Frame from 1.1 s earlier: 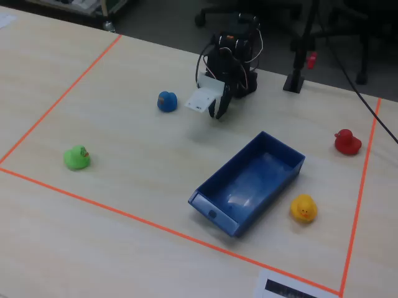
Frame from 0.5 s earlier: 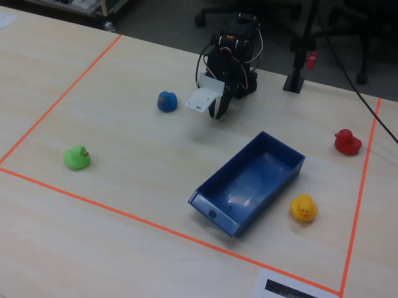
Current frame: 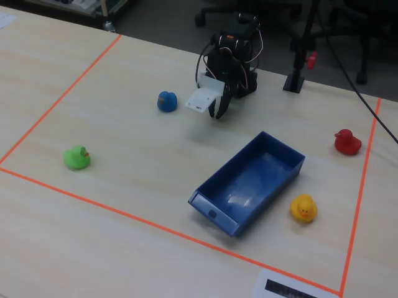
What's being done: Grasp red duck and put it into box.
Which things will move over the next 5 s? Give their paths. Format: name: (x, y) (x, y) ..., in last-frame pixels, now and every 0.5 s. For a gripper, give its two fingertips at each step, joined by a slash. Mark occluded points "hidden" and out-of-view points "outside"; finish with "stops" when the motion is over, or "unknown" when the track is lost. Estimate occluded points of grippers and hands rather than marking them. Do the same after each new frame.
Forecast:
red rubber duck: (348, 143) (348, 143) (348, 143) (348, 143) (348, 143) (348, 143) (348, 143) (348, 143) (348, 143) (348, 143) (328, 142)
gripper: (214, 118)/(215, 119) (214, 118)/(215, 119) (214, 118)/(215, 119) (213, 118)/(215, 119) (212, 110)/(225, 114) (272, 103)/(295, 103) (320, 116)/(345, 114) (324, 137)/(351, 136) (330, 139)/(356, 137) (326, 143)/(351, 142) (322, 139)/(326, 139)

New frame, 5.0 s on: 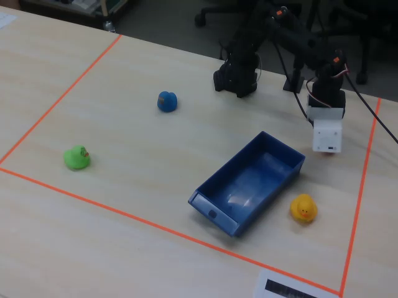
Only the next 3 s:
red rubber duck: (328, 142) (282, 150) (252, 170) (248, 187) stops
gripper: (322, 139)/(326, 139) (288, 135)/(293, 135) (243, 163)/(254, 166) (238, 146)/(238, 146) (220, 119)/(220, 119) (219, 121)/(219, 121) (215, 119)/(216, 119)

